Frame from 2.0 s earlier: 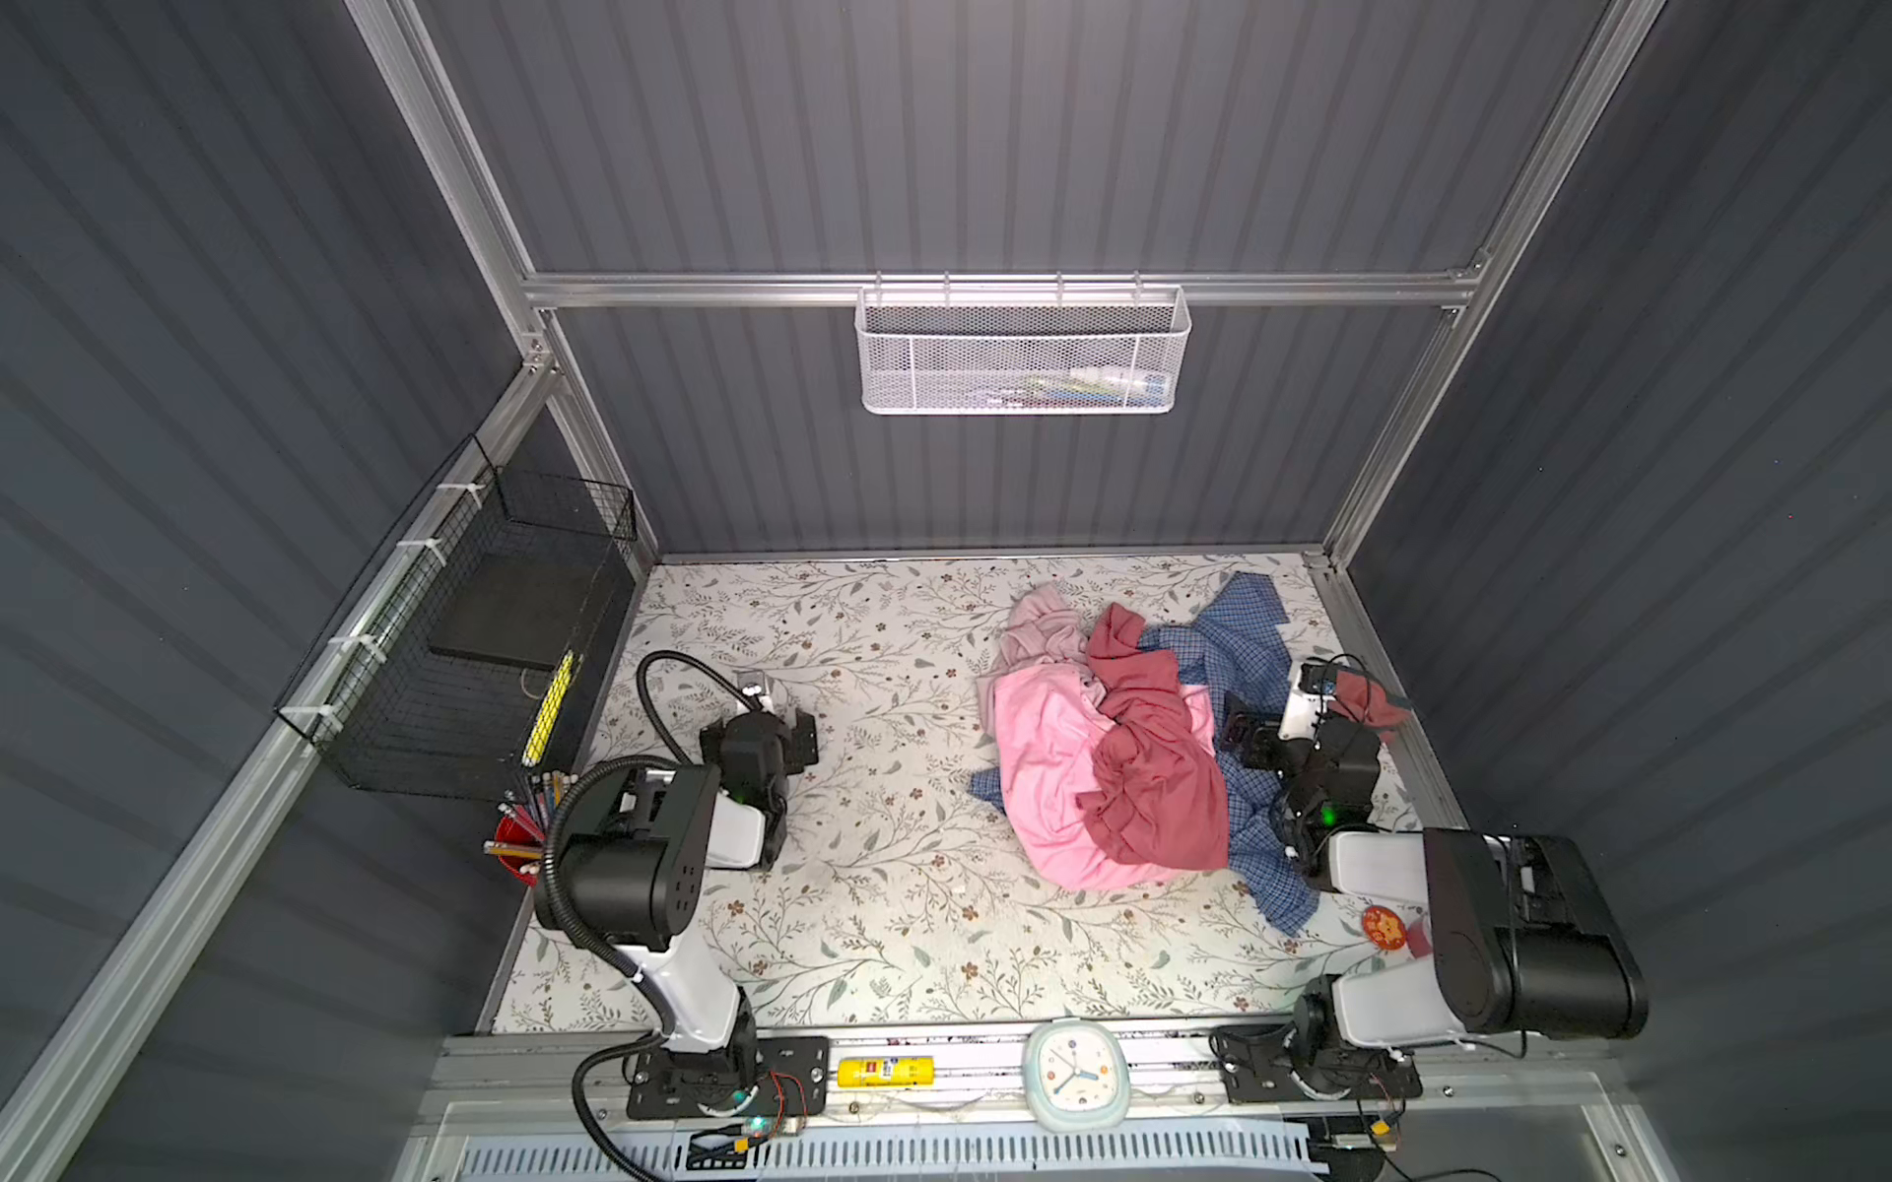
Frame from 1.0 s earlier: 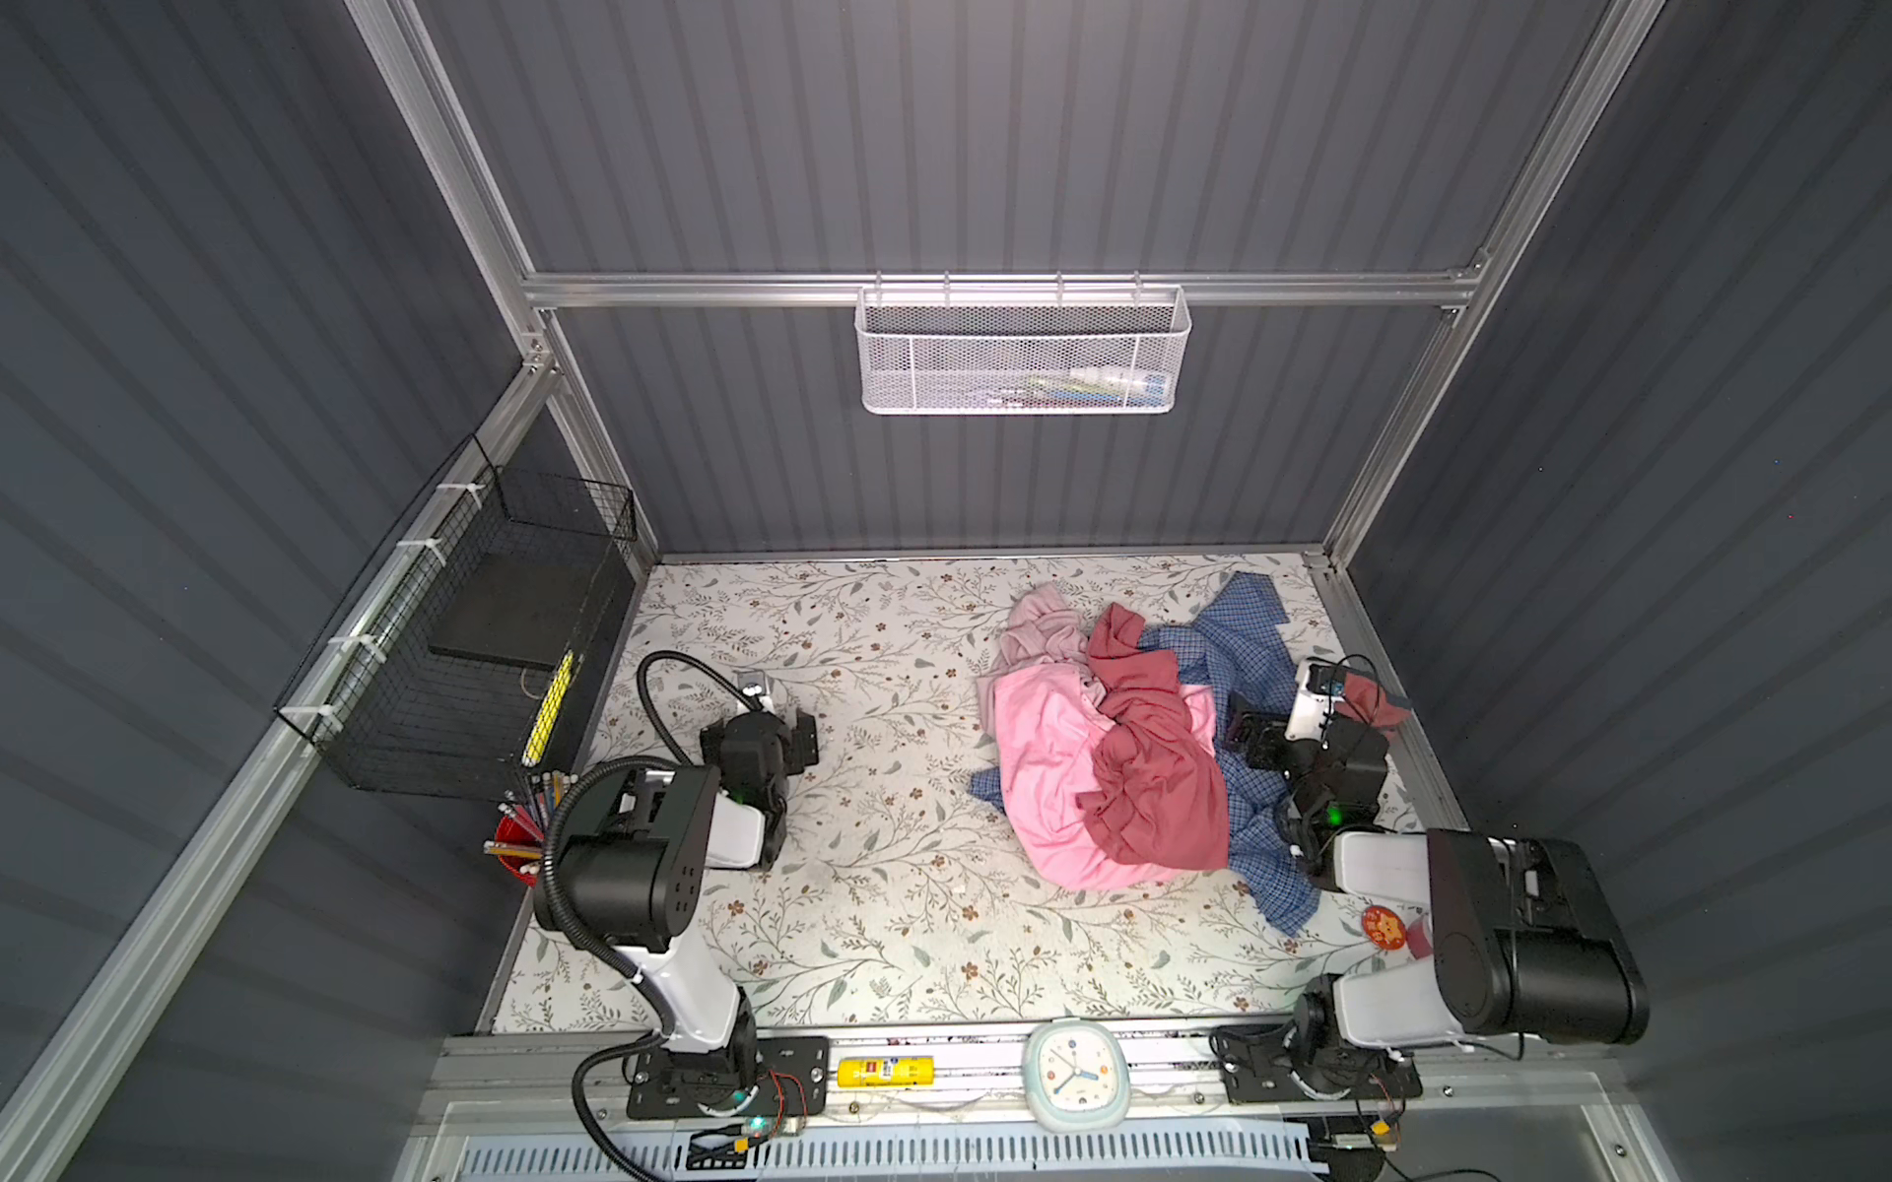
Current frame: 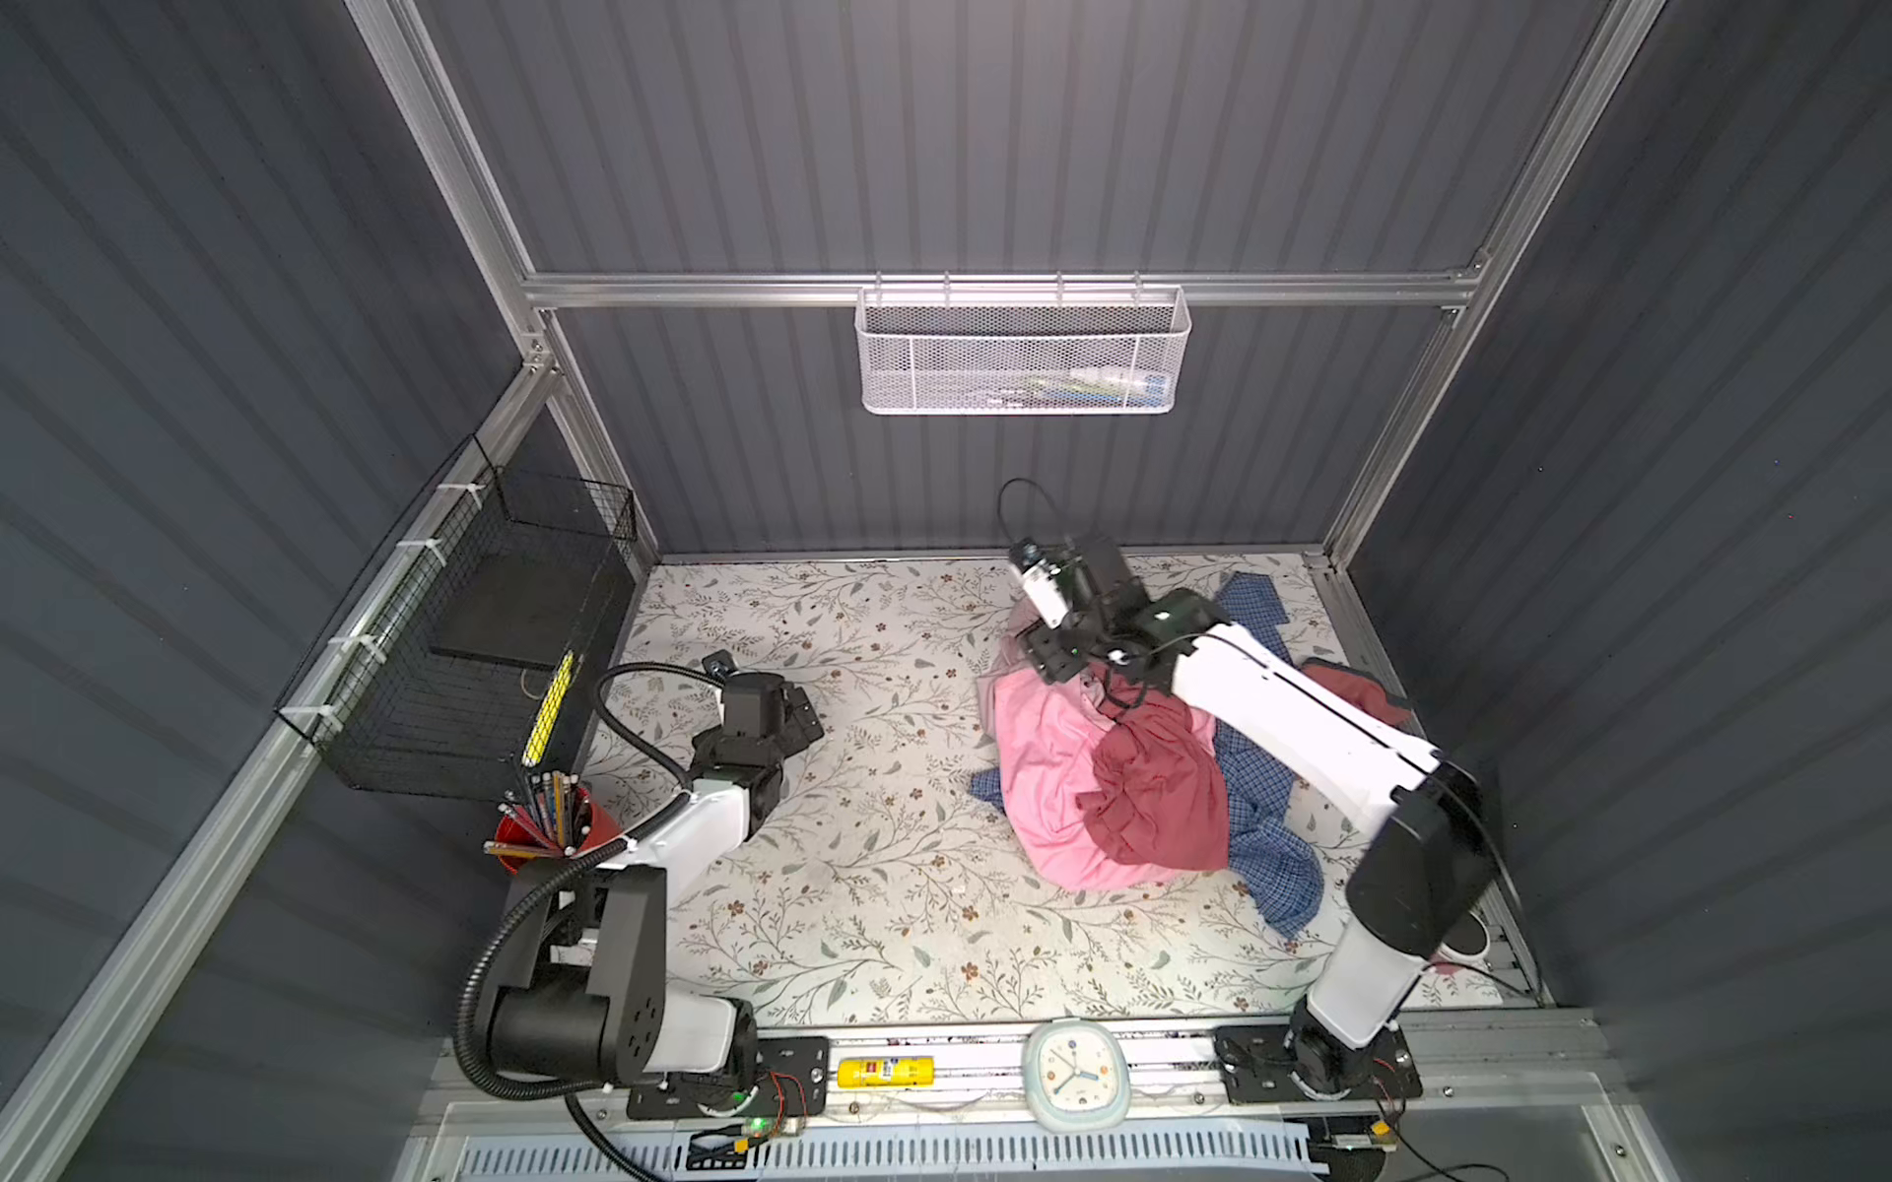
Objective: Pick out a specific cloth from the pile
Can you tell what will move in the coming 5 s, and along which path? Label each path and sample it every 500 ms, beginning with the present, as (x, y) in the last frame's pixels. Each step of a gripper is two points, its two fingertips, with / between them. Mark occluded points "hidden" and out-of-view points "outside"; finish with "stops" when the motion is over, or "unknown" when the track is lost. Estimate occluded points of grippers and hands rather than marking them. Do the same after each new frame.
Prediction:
pale pink cloth: (1038, 656) (1038, 656) (1038, 656) (1038, 656) (1038, 656) (1038, 656) (1038, 656) (1032, 648) (1078, 696) (1156, 712) (1169, 709)
robot's left gripper: (728, 734)/(794, 702) (715, 748)/(781, 714) (712, 750)/(779, 716) (710, 762)/(778, 727) (708, 763)/(776, 728) (708, 765)/(776, 730) (708, 766)/(776, 730) (709, 766)/(776, 731) (709, 766)/(777, 731) (723, 759)/(790, 725) (729, 753)/(797, 722)
robot's right gripper: (1026, 645)/(1073, 609) (955, 737)/(975, 700) (959, 732)/(975, 701) (978, 724)/(991, 701) (974, 733)/(987, 706) (988, 731)/(997, 712) (994, 726)/(995, 724) (1019, 638)/(1021, 636) (1157, 627)/(1160, 626) (1314, 698)/(1318, 699) (1350, 665)/(1355, 666)

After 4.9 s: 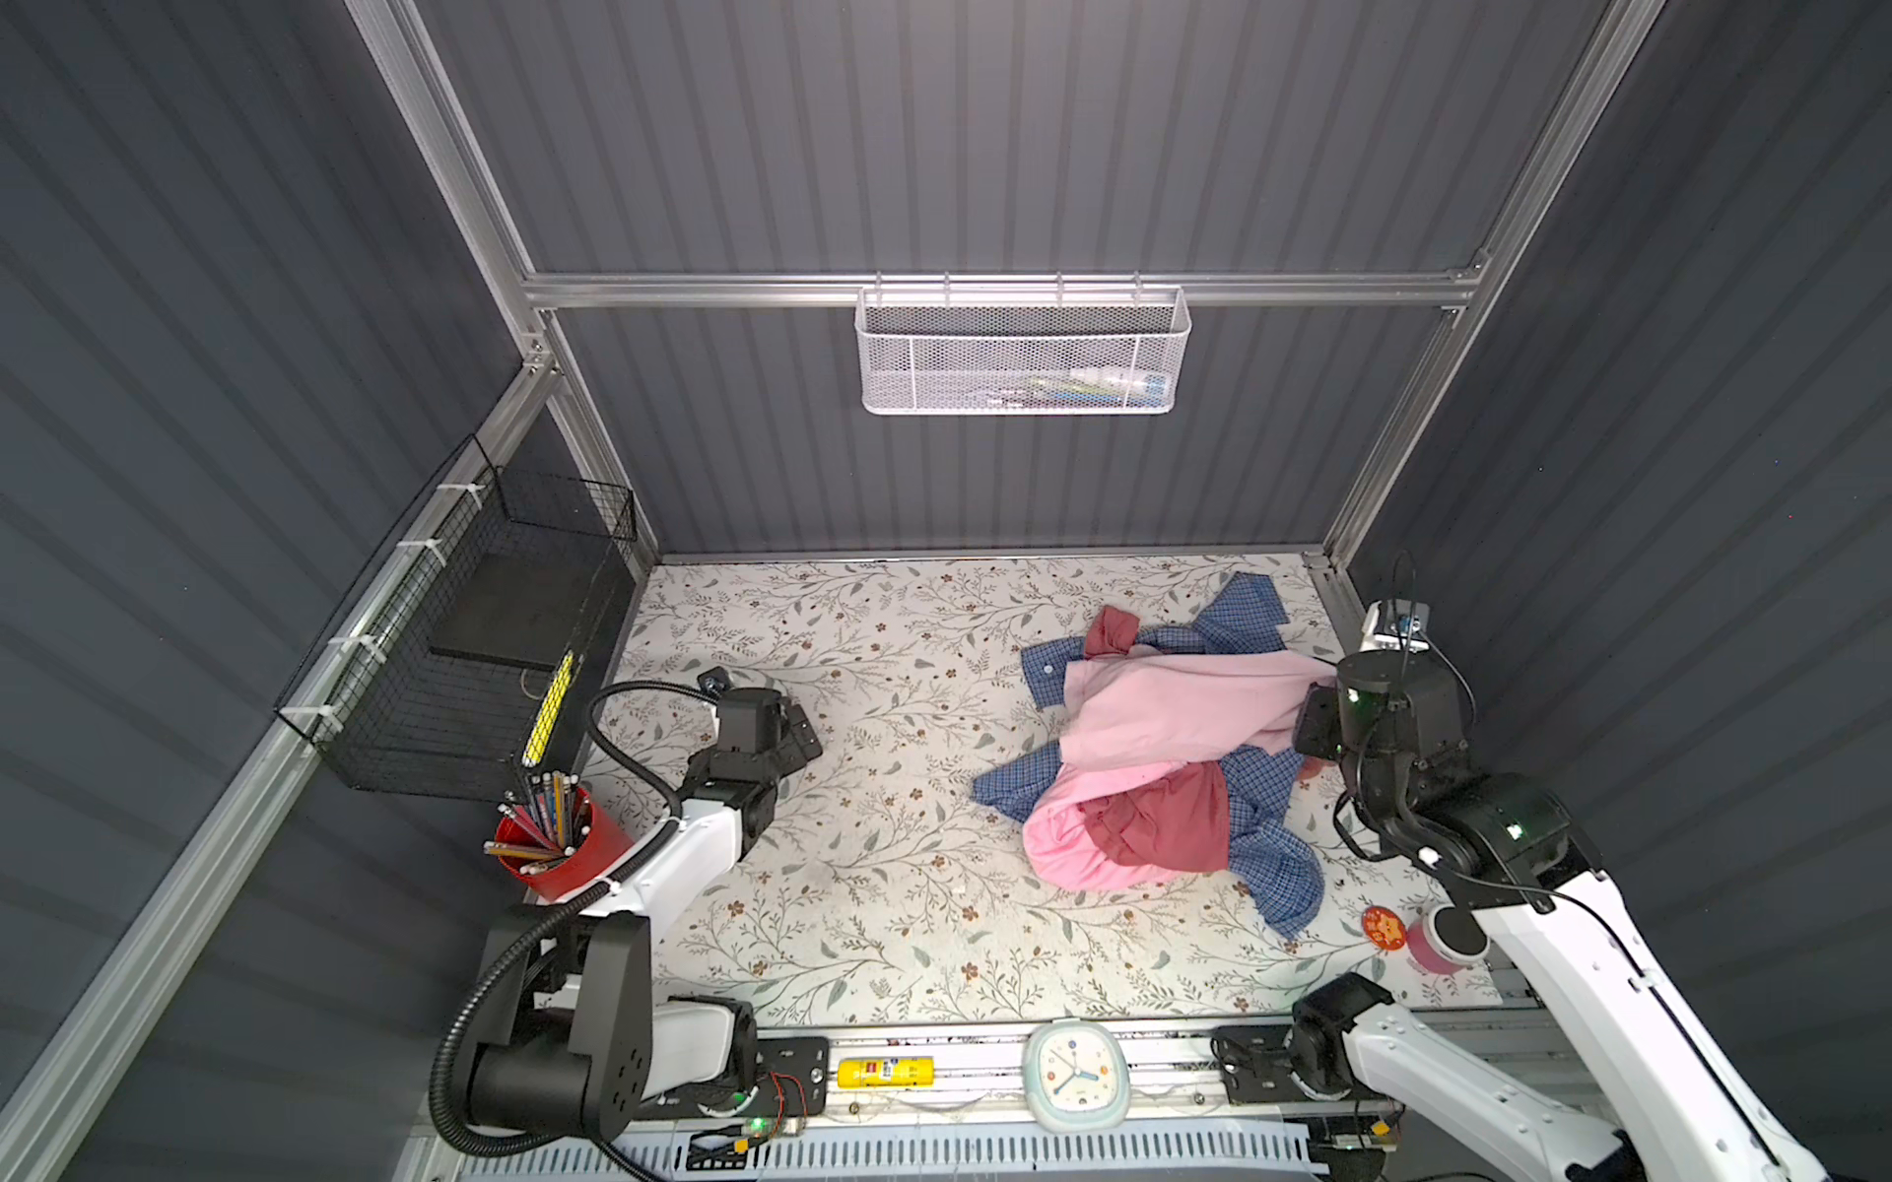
pale pink cloth: (1177, 709) (1147, 709) (1091, 718) (1085, 712) (1085, 712) (1085, 712) (1106, 706) (1104, 703) (1100, 698) (1089, 687) (1073, 653)
robot's left gripper: (729, 754)/(796, 721) (732, 753)/(799, 722) (739, 751)/(807, 723) (779, 740)/(846, 720) (822, 718)/(890, 712) (954, 635)/(1018, 659) (1073, 680)/(1120, 734) (1083, 683)/(1127, 729) (1087, 685)/(1105, 698) (1096, 672)/(1101, 675) (1081, 624)/(1087, 627)
robot's right gripper: (1341, 682)/(1345, 683) (1276, 642)/(1280, 642) (1118, 668)/(1121, 666) (1023, 691)/(1025, 689) (999, 727)/(1056, 685) (1107, 681)/(1182, 655) (1215, 714)/(1293, 719) (1214, 729)/(1289, 736) (1178, 746)/(1242, 748) (1149, 751)/(1210, 750) (1154, 746)/(1217, 746)

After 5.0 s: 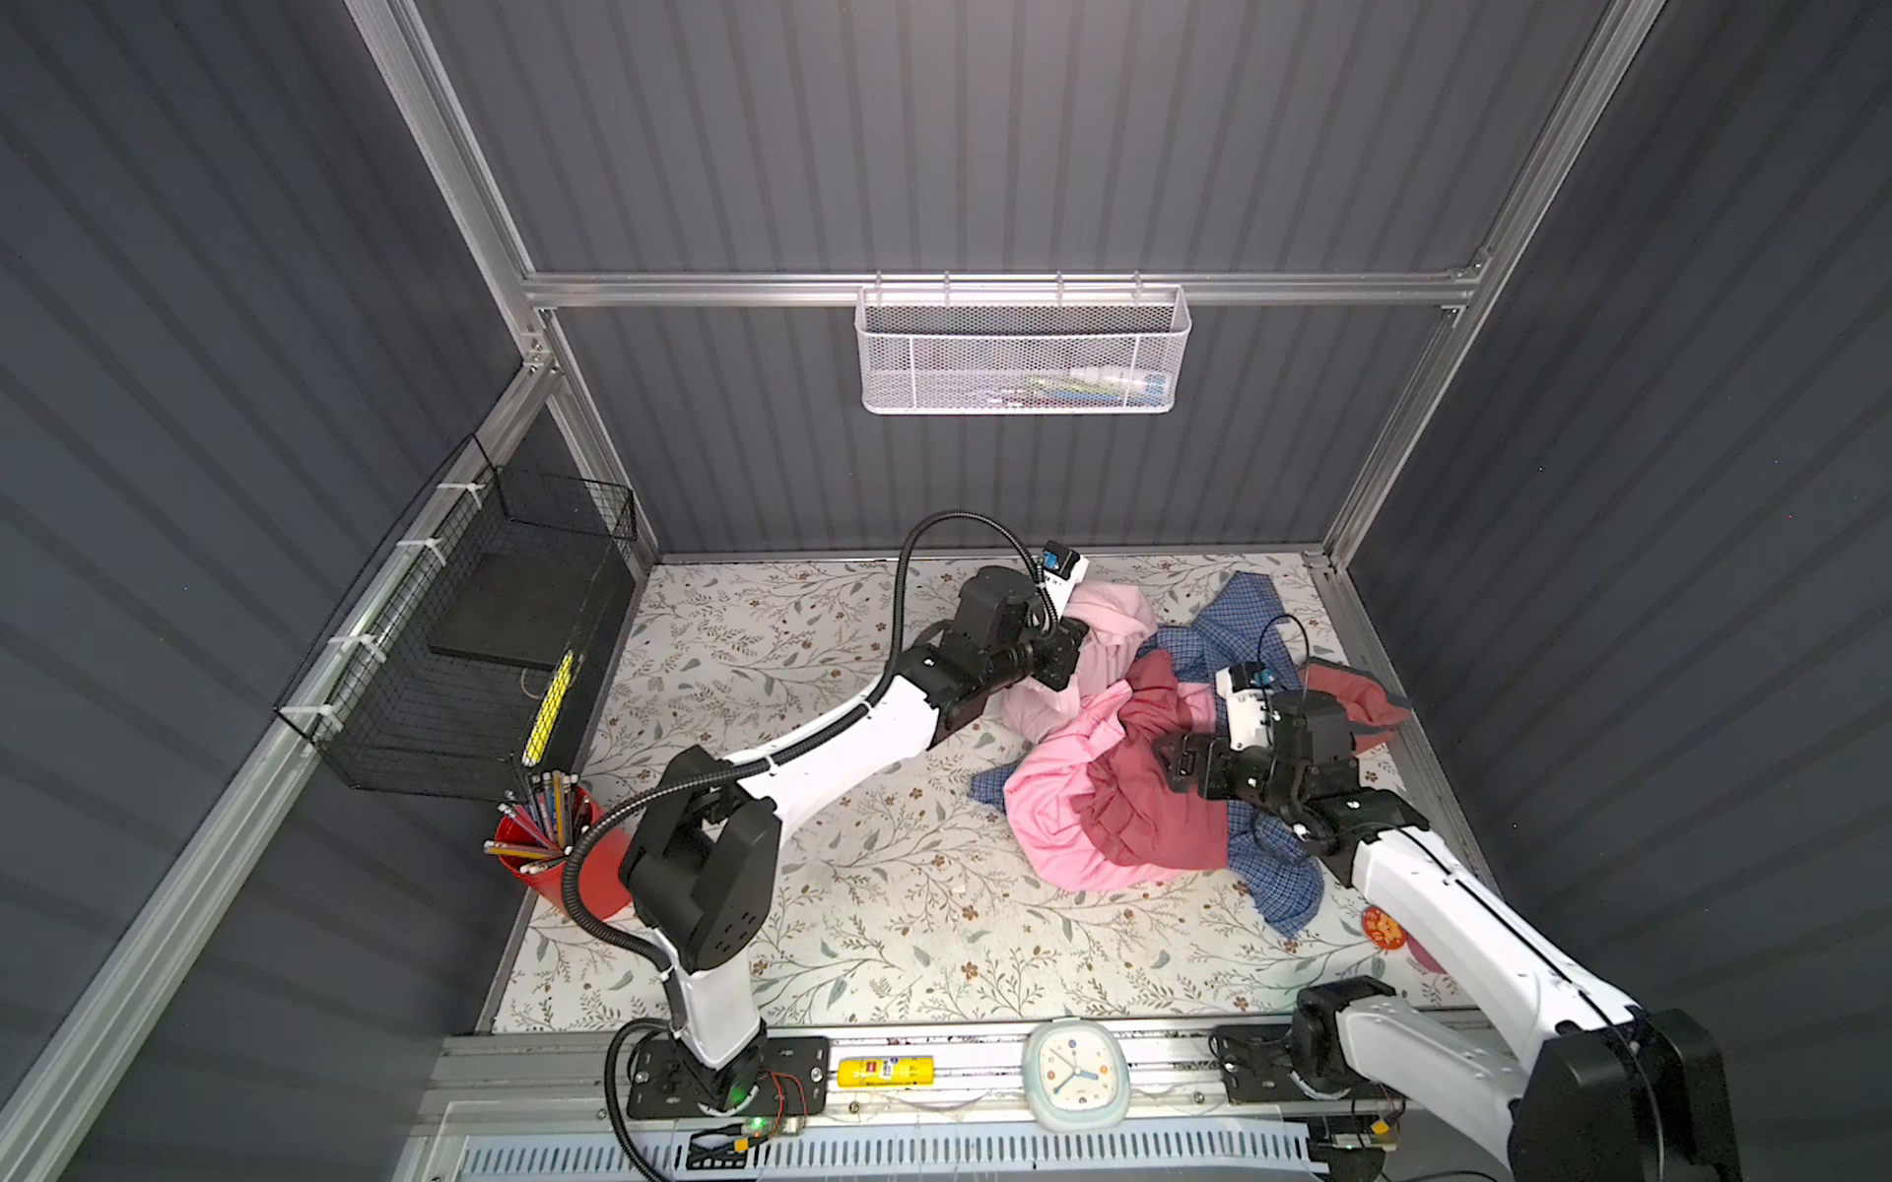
pale pink cloth: (1073, 653) (1001, 573) (872, 620) (838, 657) (834, 703) (834, 712) (834, 712) (834, 712) (839, 703) (850, 680) (851, 667)
robot's left gripper: (1081, 624)/(1087, 627) (986, 540)/(993, 542) (844, 578)/(851, 579) (806, 612)/(813, 613) (821, 669)/(827, 669) (830, 702)/(837, 702) (806, 699)/(865, 701) (789, 689)/(856, 686) (818, 707)/(862, 707) (828, 675)/(873, 681) (802, 685)/(867, 694)
robot's right gripper: (1154, 746)/(1217, 746) (1159, 742)/(1223, 741) (1160, 740)/(1225, 739) (1164, 739)/(1230, 738) (1172, 737)/(1241, 735) (1176, 738)/(1246, 735) (1178, 739)/(1250, 736) (1181, 733)/(1253, 728) (1186, 727)/(1260, 721) (1197, 732)/(1273, 727) (1225, 720)/(1304, 720)

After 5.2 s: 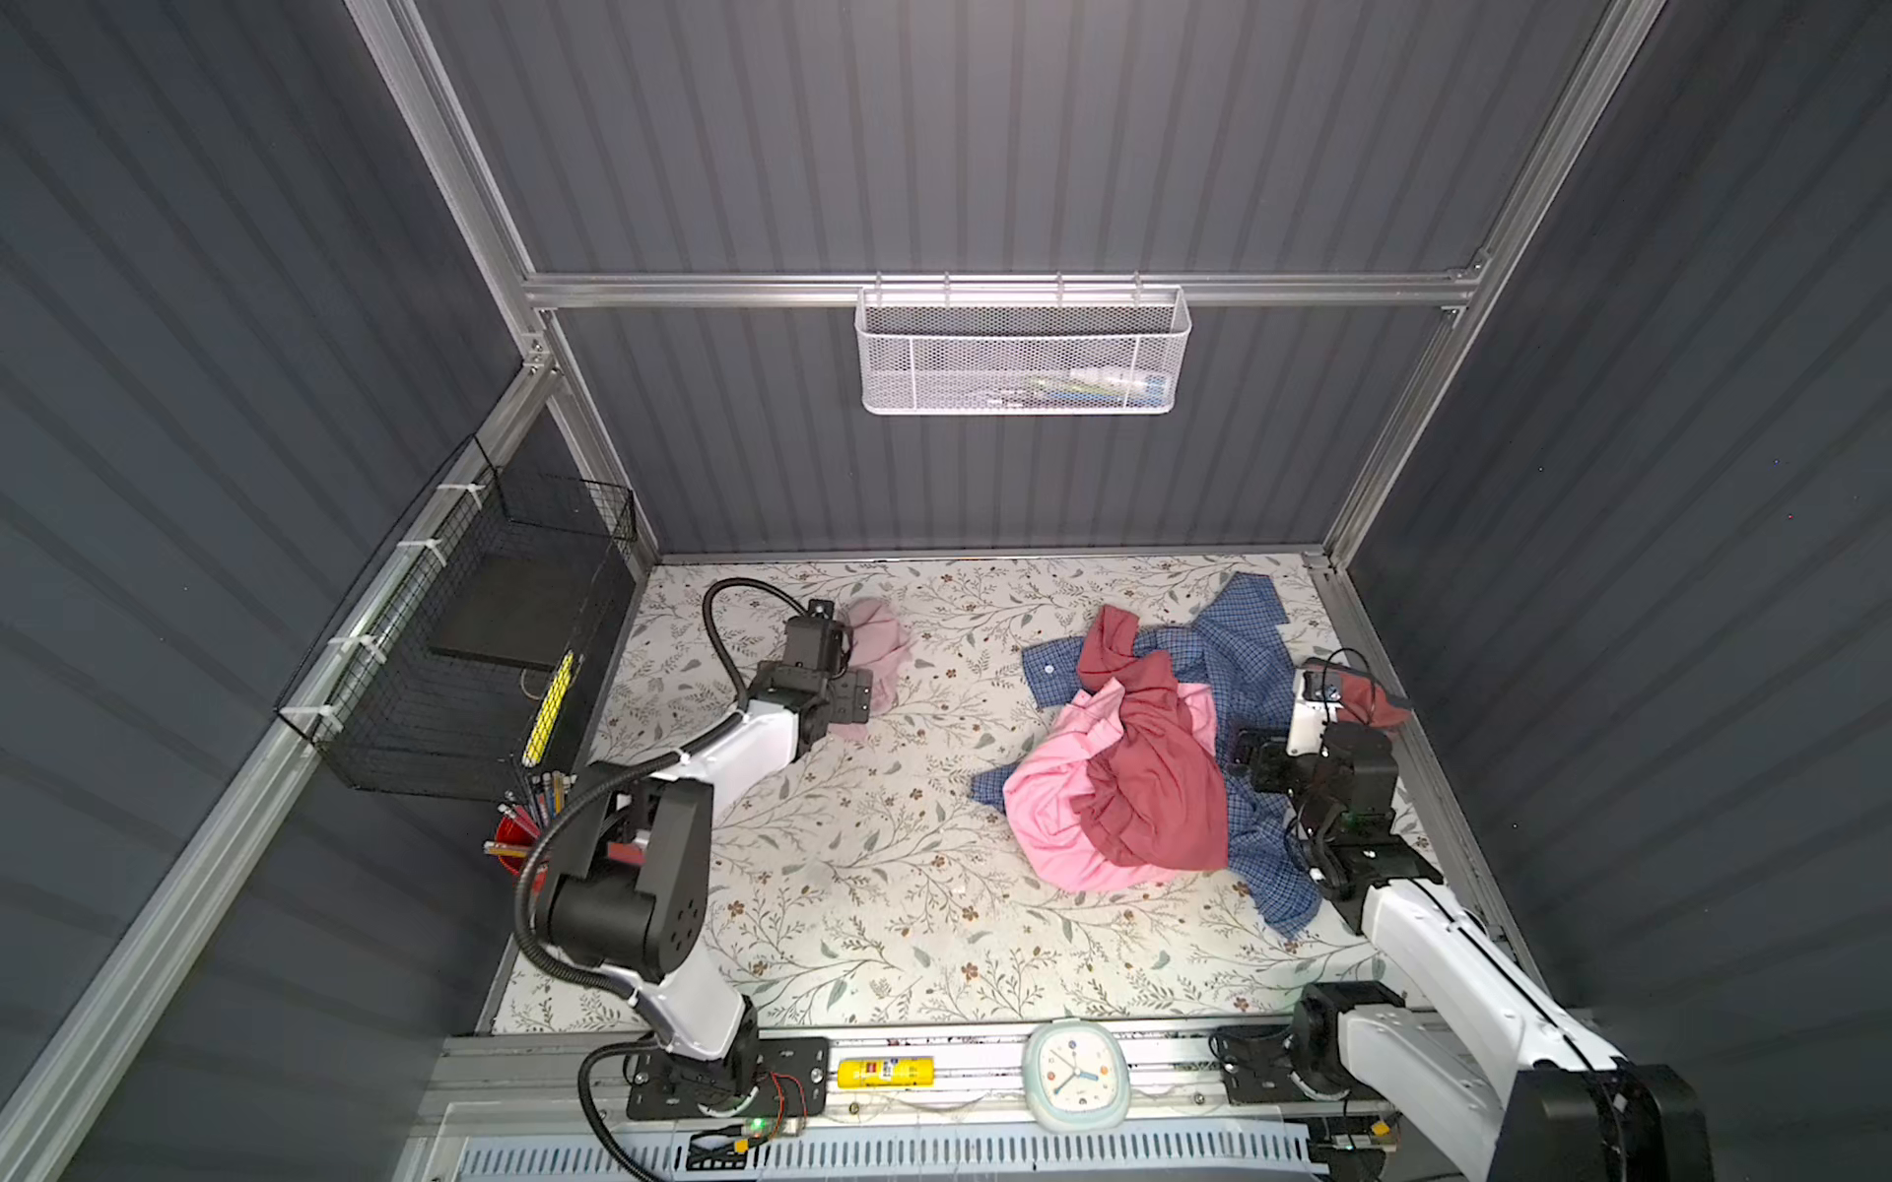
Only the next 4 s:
robot's left gripper: (783, 680)/(852, 685) (732, 713)/(809, 706) (703, 739)/(780, 719) (690, 752)/(766, 727) (698, 748)/(770, 731) (736, 733)/(807, 730) (727, 718)/(797, 711) stops

